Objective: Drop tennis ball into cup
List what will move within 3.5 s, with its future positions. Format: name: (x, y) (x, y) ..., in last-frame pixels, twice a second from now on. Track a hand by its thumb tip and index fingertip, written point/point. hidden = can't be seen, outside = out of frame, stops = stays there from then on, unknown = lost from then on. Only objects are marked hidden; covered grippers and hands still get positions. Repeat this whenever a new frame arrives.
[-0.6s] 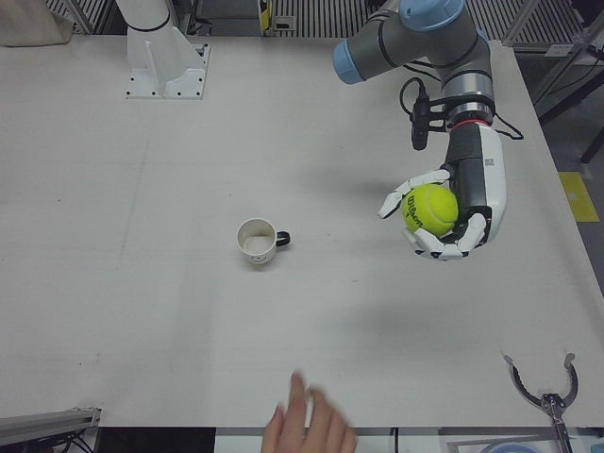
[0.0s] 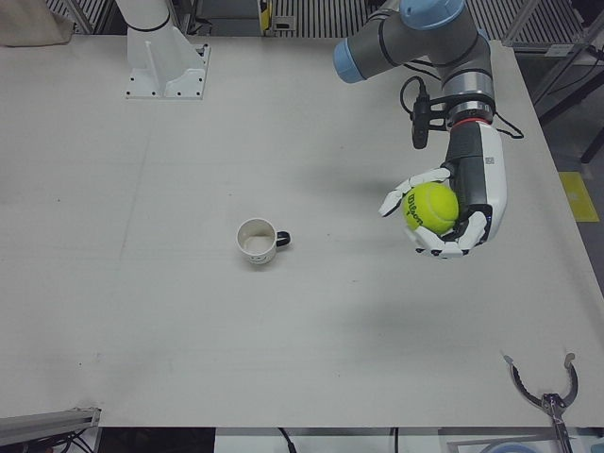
yellow tennis ball: (430, 209) (363, 203) (301, 198) (262, 200) (260, 201) (258, 201) (256, 207) (256, 229)
five-fingered robot hand: (382, 213)/(407, 229) (322, 203)/(341, 221) (266, 194)/(279, 213) (235, 193)/(243, 211) (233, 193)/(237, 222) (231, 193)/(232, 233) (229, 193)/(230, 240) (230, 193)/(235, 234)

